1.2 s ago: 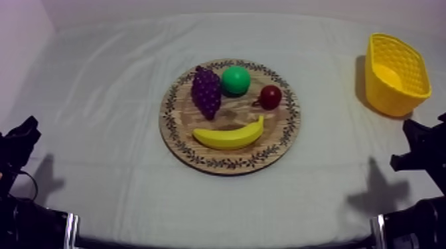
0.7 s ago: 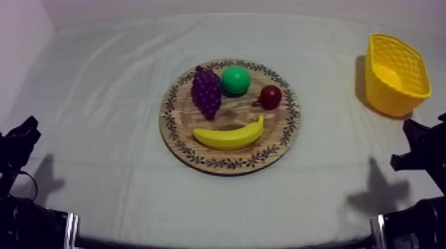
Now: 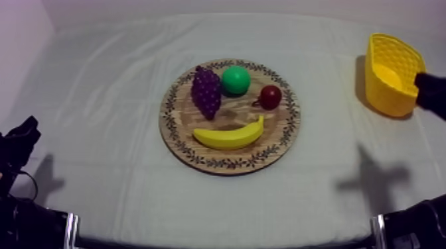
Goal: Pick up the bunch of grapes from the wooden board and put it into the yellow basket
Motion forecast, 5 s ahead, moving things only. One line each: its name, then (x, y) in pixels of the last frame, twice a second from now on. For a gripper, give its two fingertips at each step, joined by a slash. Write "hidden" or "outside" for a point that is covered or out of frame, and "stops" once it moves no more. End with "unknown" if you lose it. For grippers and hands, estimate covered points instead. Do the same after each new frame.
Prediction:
purple grape bunch: (206, 92) (206, 92) (206, 92) (206, 92) (206, 92) (206, 92) (206, 92) (203, 93) (202, 90) (216, 75) (283, 38)
robot's right gripper: (426, 88)/(427, 88) (420, 18)/(421, 18) (339, 12)/(339, 12) (270, 38)/(271, 38) (234, 60)/(247, 57) (198, 74)/(243, 61) (190, 85)/(232, 73) (191, 93)/(231, 81) (193, 91)/(223, 81) (202, 80)/(234, 70) (274, 29)/(308, 26)

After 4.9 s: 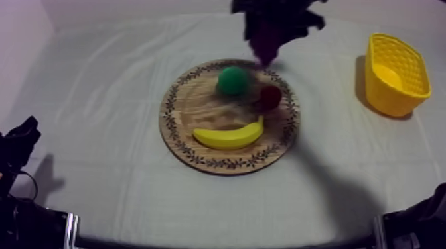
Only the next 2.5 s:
purple grape bunch: (266, 40) (351, 29) (397, 58) (402, 87) (399, 93) (398, 92)
robot's right gripper: (255, 41)/(288, 35) (346, 16)/(377, 20) (392, 43)/(423, 54) (399, 46)/(436, 60) (419, 52)/outside (436, 93)/(445, 94)

